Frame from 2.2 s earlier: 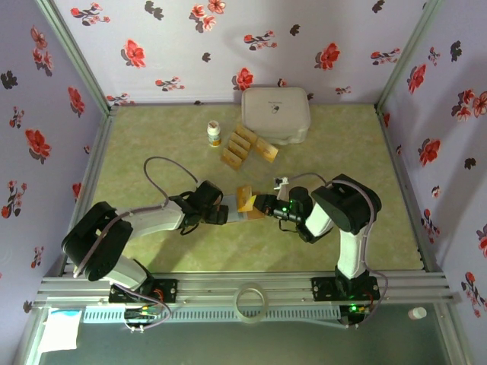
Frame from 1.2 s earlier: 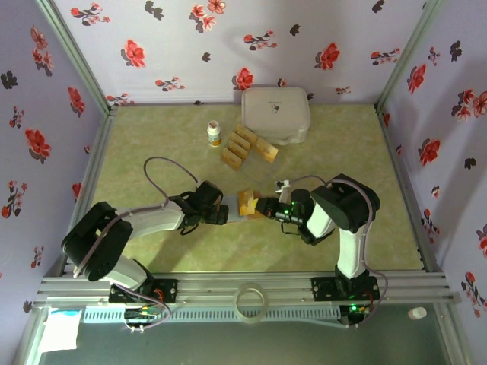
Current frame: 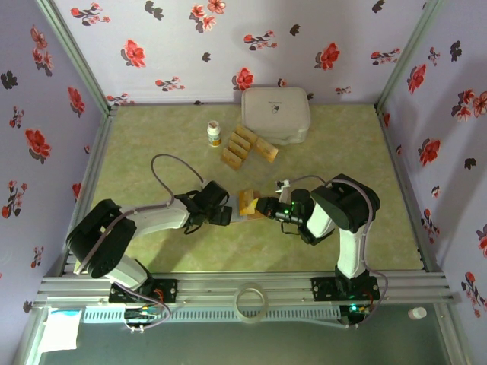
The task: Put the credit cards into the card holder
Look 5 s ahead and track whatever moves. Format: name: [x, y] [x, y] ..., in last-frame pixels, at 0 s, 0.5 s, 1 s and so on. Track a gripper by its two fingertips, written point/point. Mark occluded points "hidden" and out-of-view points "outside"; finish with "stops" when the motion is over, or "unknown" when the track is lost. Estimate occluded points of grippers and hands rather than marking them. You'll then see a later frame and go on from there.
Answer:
tan leather card holder: [240, 207] [240, 207] [240, 207] [240, 207] [240, 207] [240, 207] [240, 207] [238, 206] [231, 204] stops
robot's left gripper: [199, 209]/[225, 213] [200, 209]/[225, 213] [200, 209]/[225, 213] [200, 209]/[225, 213] [200, 209]/[225, 213] [200, 209]/[225, 213] [200, 209]/[225, 213] [198, 207]/[224, 211] [190, 205]/[216, 209] [187, 207]/[213, 209] [189, 208]/[215, 210]

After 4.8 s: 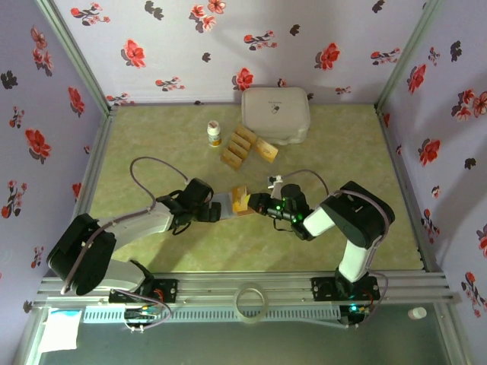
robot's right gripper: [246, 199]/[246, 199] [244, 199]/[244, 199] [242, 197]/[242, 197] [241, 198]/[241, 198] [241, 198]/[241, 198] [241, 198]/[241, 198] [242, 198]/[242, 198] [241, 199]/[241, 199] [240, 200]/[240, 200] [237, 202]/[237, 202] [238, 203]/[238, 203]

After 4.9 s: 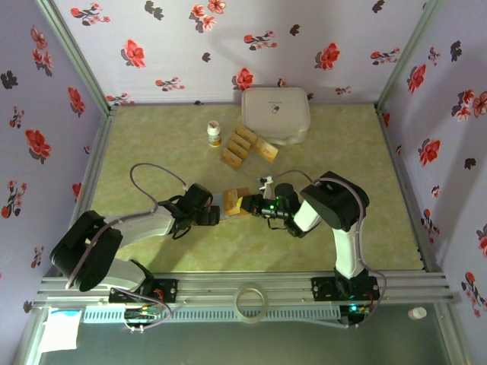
gold credit card: [231, 202] [231, 202] [231, 202] [238, 201] [247, 203] [250, 206] [251, 207] [252, 207] [249, 209] [244, 214] [243, 216]
tan leather card holder: [227, 204] [227, 204] [227, 203] [234, 203] [246, 206] [249, 207] stops
robot's left gripper: [188, 212]/[213, 213] [188, 212]/[213, 213] [187, 212]/[213, 213] [187, 212]/[213, 211] [183, 213]/[209, 212] [186, 213]/[211, 212] [198, 217]/[224, 218] stops
robot's right gripper: [238, 203]/[238, 203] [237, 204]/[238, 204] [231, 201]/[237, 204] [231, 197]/[244, 200] [236, 200]/[254, 201] [239, 197]/[257, 196] [259, 193]/[259, 193] [260, 198]/[260, 198] [256, 201]/[256, 201] [248, 206]/[248, 206] [244, 205]/[244, 205]

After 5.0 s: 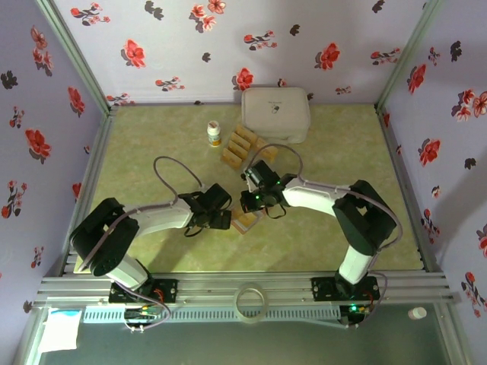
gold credit card: [243, 216] [243, 214] [243, 214] [243, 214] [243, 214] [242, 216] [240, 218] [237, 218] [237, 218] [236, 218] [233, 219]
tan leather card holder: [250, 211] [250, 208] [250, 209] [250, 209] [251, 210] [252, 213] [250, 217] [248, 217] [247, 217] [246, 218] [243, 218]
robot's left gripper: [197, 216]/[223, 219] [188, 200]/[214, 201] [187, 204]/[213, 203] [197, 218]/[223, 217] [199, 217]/[224, 216] [202, 216]/[227, 214] [209, 216]/[232, 213] [209, 216]/[233, 213] [202, 214]/[226, 210] [195, 214]/[220, 210] [194, 215]/[219, 211]
robot's right gripper: [245, 205]/[245, 205] [250, 198]/[256, 197] [265, 190]/[272, 191] [266, 194]/[277, 195] [270, 192]/[270, 192] [279, 207]/[279, 207] [277, 210]/[277, 210] [272, 206]/[282, 209] [265, 209]/[265, 209] [252, 215]/[252, 215] [249, 213]/[249, 213]

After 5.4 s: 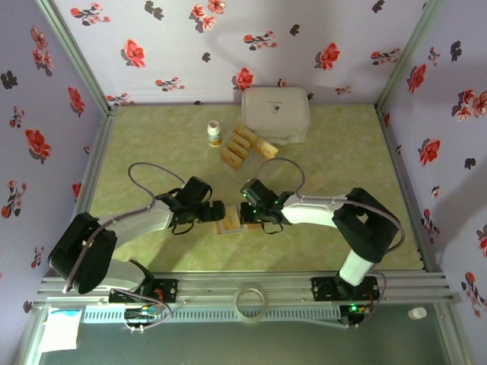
tan leather card holder: [241, 218] [236, 219] [235, 219] [233, 219] [232, 218] [233, 216] [236, 216] [237, 215] [234, 214] [229, 214] [225, 215]
robot's left gripper: [194, 215]/[219, 211] [193, 216]/[218, 212] [200, 214]/[225, 211] [204, 217]/[228, 214] [207, 215]/[231, 213] [221, 203]/[244, 202] [237, 202]/[259, 201] [234, 206]/[256, 205] [217, 188]/[240, 183] [201, 184]/[223, 177] [198, 192]/[222, 186]
robot's right gripper: [245, 215]/[245, 215] [240, 218]/[240, 218] [242, 204]/[253, 204] [261, 210]/[264, 210] [260, 212]/[260, 212] [258, 212]/[258, 212] [265, 205]/[273, 206] [264, 213]/[266, 213] [235, 210]/[236, 210] [223, 216]/[223, 216] [234, 221]/[234, 221]

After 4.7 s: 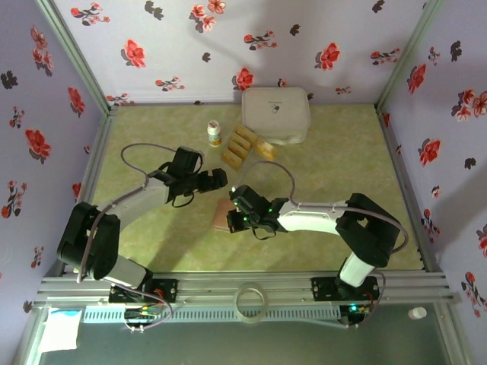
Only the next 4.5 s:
robot's left gripper: [201, 186]/[223, 179] [195, 196]/[219, 194] [194, 201]/[218, 202] [196, 203]/[216, 203] [197, 204]/[217, 203] [196, 204]/[217, 202] [195, 208]/[217, 206] stops
robot's right gripper: [231, 221]/[231, 221] [233, 220]/[233, 220] [233, 219]/[233, 219] [225, 210]/[248, 205] [242, 204]/[252, 202] [240, 206]/[250, 205] [242, 207]/[247, 206] stops

